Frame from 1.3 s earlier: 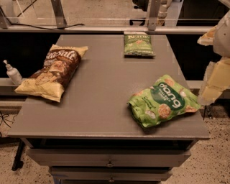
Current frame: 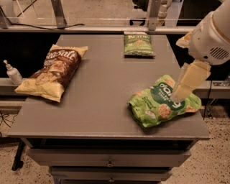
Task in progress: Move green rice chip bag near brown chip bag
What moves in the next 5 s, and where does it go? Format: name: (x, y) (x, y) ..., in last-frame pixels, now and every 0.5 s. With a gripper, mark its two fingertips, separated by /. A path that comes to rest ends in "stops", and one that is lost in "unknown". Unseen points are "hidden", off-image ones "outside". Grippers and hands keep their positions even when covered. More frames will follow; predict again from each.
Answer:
green Dang rice chip bag: (164, 102) (164, 102) (164, 102) (164, 102) (164, 102) (164, 105) (165, 106) (165, 105) (162, 94) (155, 77) (134, 62)
robot gripper: (174, 100)/(177, 43) (169, 99)/(173, 44) (163, 98)/(170, 45) (157, 101)/(165, 50) (148, 113)/(157, 65) (149, 119)/(155, 71) (149, 118)/(153, 80) (149, 115)/(150, 90) (146, 102)/(148, 84) (139, 84)/(142, 69) (119, 69)/(122, 54)

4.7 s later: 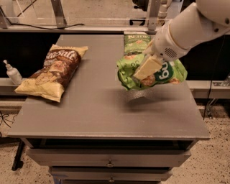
green Dang rice chip bag: (151, 71) (126, 58) (100, 50) (85, 53) (80, 60) (86, 62) (90, 64) (92, 66) stops
robot gripper: (135, 79)/(138, 64) (111, 64)/(114, 49) (85, 55)/(89, 41) (71, 58)/(75, 45) (67, 65)/(71, 52) (72, 68)/(76, 55) (74, 71)/(80, 50) (73, 75)/(83, 44) (72, 80)/(86, 38) (81, 78)/(95, 37) (99, 76)/(114, 36)

